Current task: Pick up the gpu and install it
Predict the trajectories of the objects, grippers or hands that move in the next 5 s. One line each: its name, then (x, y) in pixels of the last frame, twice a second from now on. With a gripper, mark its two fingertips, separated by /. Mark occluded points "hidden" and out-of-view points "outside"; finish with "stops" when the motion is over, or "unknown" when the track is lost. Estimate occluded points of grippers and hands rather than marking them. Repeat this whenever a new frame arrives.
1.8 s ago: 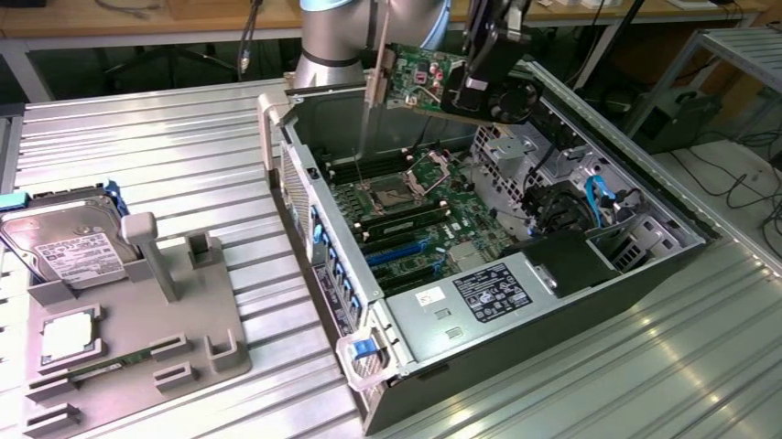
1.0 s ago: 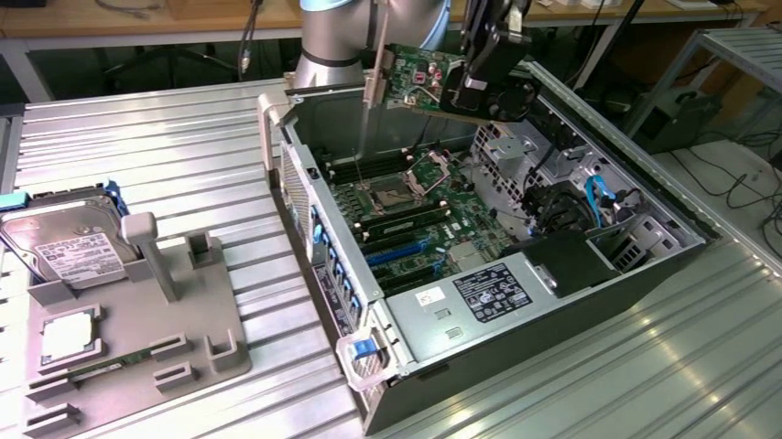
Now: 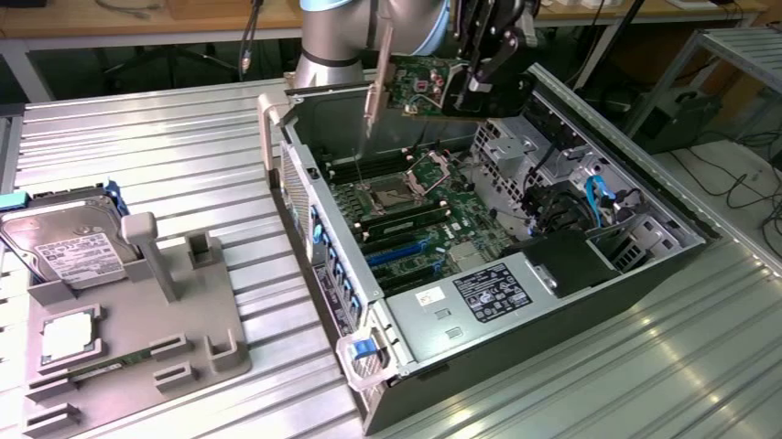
green graphics card with black fan: (451, 87) (450, 89) (450, 91) (450, 92) (450, 94) (449, 95) (448, 97) (447, 99) (446, 101) (445, 103) (444, 108)
gripper: (460, 95)/(466, 106) (459, 96)/(467, 107) (459, 96)/(468, 107) (458, 97)/(468, 108) (458, 98)/(469, 108) (458, 99)/(469, 110) (458, 101)/(468, 112) (457, 104)/(467, 115) (457, 105)/(466, 116) (456, 108)/(465, 119) (454, 113)/(464, 123)

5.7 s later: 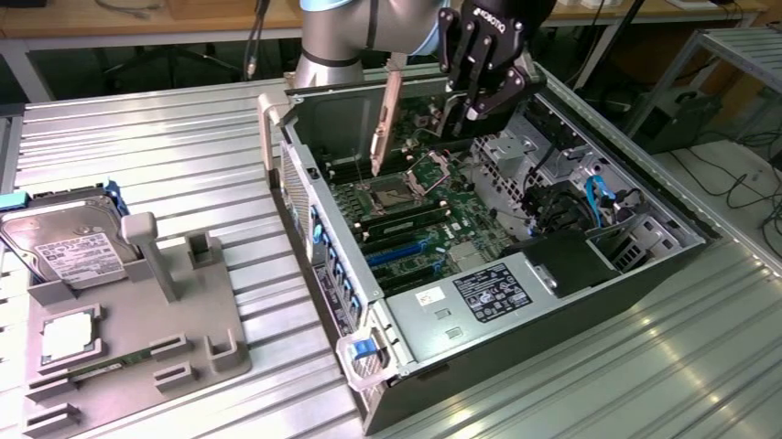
green graphics card with black fan: (441, 118) (439, 124) (436, 129) (434, 134) (433, 138) (432, 141) (430, 144) (429, 147) (429, 149) stops
gripper: (452, 121)/(461, 132) (450, 127)/(460, 138) (449, 132)/(457, 143) (447, 137)/(455, 148) (446, 141)/(454, 152) (445, 143)/(453, 154) (444, 146)/(452, 157) (443, 148)/(451, 159) (442, 151)/(450, 162) stops

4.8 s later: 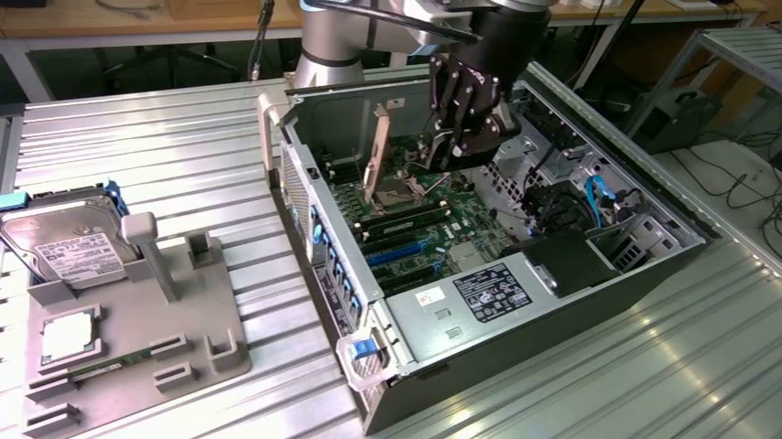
green graphics card with black fan: (426, 154) (426, 156) (425, 159) (424, 161) (424, 164) (423, 166) (423, 168) (422, 170) (420, 175) (418, 180) (416, 186)
gripper: (441, 155)/(449, 165) (440, 157)/(448, 168) (440, 159)/(447, 169) (439, 160)/(447, 171) (439, 162)/(446, 173) (438, 164)/(445, 175) (437, 167)/(444, 178) (437, 169)/(444, 179) (436, 171)/(443, 182) (434, 177)/(441, 187) (432, 183)/(439, 194)

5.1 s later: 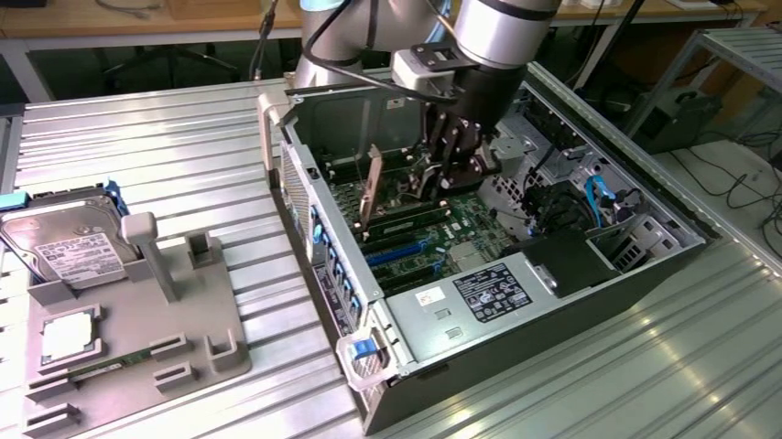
green graphics card with black fan: (415, 187) (414, 193) (412, 198) (411, 202) (409, 205) (408, 208) (406, 210) (403, 212) (401, 215) stops
gripper: (431, 184)/(438, 195) (429, 191)/(436, 201) (427, 196)/(434, 207) (425, 201)/(432, 212) (424, 203)/(430, 213) (424, 205)/(430, 216) (423, 208)/(430, 218) (419, 210)/(425, 220) (415, 212)/(421, 222) stops

